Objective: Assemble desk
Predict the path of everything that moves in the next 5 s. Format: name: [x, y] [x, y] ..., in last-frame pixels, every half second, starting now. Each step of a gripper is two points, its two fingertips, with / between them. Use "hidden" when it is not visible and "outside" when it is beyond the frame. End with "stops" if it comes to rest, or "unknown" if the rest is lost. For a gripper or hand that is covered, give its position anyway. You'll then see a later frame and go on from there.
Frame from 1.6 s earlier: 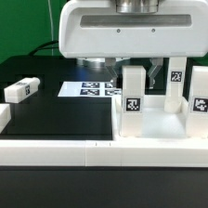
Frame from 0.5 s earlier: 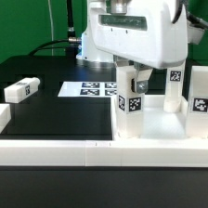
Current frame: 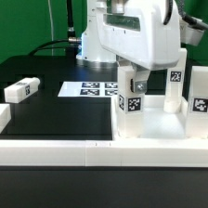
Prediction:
white desk leg: [131, 102] [132, 102] [133, 102] [132, 102] [130, 102] [125, 100] [124, 99] stops
white desk leg: [200, 102] [200, 102] [200, 102] [199, 102] [198, 102] [192, 102] stops
white desk leg: [175, 79] [175, 79] [175, 79] [175, 79] [174, 79] [174, 77] [181, 73] [180, 78] stops
white desk top: [158, 121] [158, 121] [158, 121] [158, 121] [157, 121] [154, 119] [155, 116] [155, 119] stops
gripper: [130, 85]/[138, 90] [120, 83]/[152, 91] [112, 84]/[155, 88] [108, 84]/[153, 85] [116, 85]/[143, 85] [113, 85]/[133, 85] [113, 83]/[132, 86] [109, 83]/[134, 87] [110, 65]/[149, 68] [82, 39]/[120, 38] [82, 40]/[120, 39]

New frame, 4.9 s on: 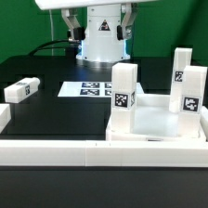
gripper: [82, 40]/[120, 39] [52, 40]/[86, 39] [23, 51]/[55, 50] [24, 70]/[51, 72] [24, 81]/[50, 85] [18, 78]/[42, 79] [17, 76]/[40, 76] [3, 79]/[28, 76] outside/[24, 79] outside/[24, 83] [2, 89]/[27, 91]

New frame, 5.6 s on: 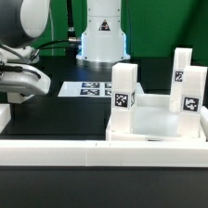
white desk leg: [25, 90] [29, 84] [33, 77] [35, 78] [39, 79] [59, 67] [82, 58] [98, 58] [109, 64] [106, 70] [104, 72]
gripper: [12, 92]/[24, 93] [18, 83]/[30, 84] [19, 79]/[32, 79] [32, 68]/[45, 68] [28, 72]/[42, 72] [39, 60]/[54, 60] [81, 39]/[97, 39] [88, 38]/[104, 38] [102, 43]/[118, 43] [99, 51]/[115, 51] [98, 55]/[113, 56]

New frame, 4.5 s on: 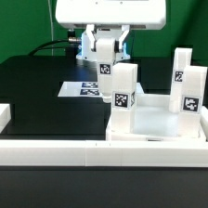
white desk leg: [106, 70] [104, 72] [102, 74] [100, 76] [101, 79] [107, 76] [111, 69] [110, 68] [100, 68] [102, 63] [114, 58]
gripper: [99, 51]/[115, 51] [98, 55]/[113, 56] [95, 56]/[109, 57] [96, 56]/[112, 57] [95, 62]/[110, 64] [100, 56]/[116, 57] [104, 50]/[120, 50] [104, 50]/[120, 50] [91, 49]/[107, 50] [88, 49]/[104, 50] [104, 45]/[120, 45]

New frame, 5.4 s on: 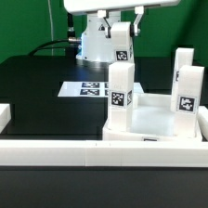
white desk leg: [181, 78] [181, 78] [181, 78] [179, 78] [181, 78] [182, 79] [180, 78] [181, 78] [180, 78] [176, 78] [176, 78]
white desk leg: [123, 55] [125, 63] [128, 65] [126, 70] [129, 72] [130, 73] [129, 73] [129, 73] [127, 72] [123, 70] [113, 66]
gripper: [114, 38]/[130, 37] [117, 46]/[132, 46] [120, 48]/[135, 47] [119, 53]/[135, 53] [122, 55]/[138, 55] [123, 56]/[139, 56] [121, 56]/[136, 56] [121, 56]/[136, 56] [122, 54]/[138, 54] [115, 50]/[131, 50] [111, 50]/[126, 50]

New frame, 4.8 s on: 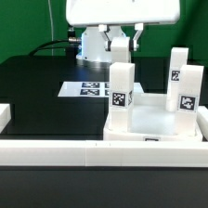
white desk leg: [122, 68] [101, 64] [81, 61] [63, 61] [54, 75] [58, 88] [62, 101] [63, 107] stops
gripper: [113, 50]/[129, 50] [110, 50]/[125, 50] [72, 41]/[87, 41] [53, 49]/[68, 48] [44, 65]/[59, 66] [36, 65]/[67, 66] [46, 64]/[79, 64] [71, 73]/[106, 74] [71, 80]/[106, 81] [90, 99]/[124, 101] [92, 100]/[127, 103]

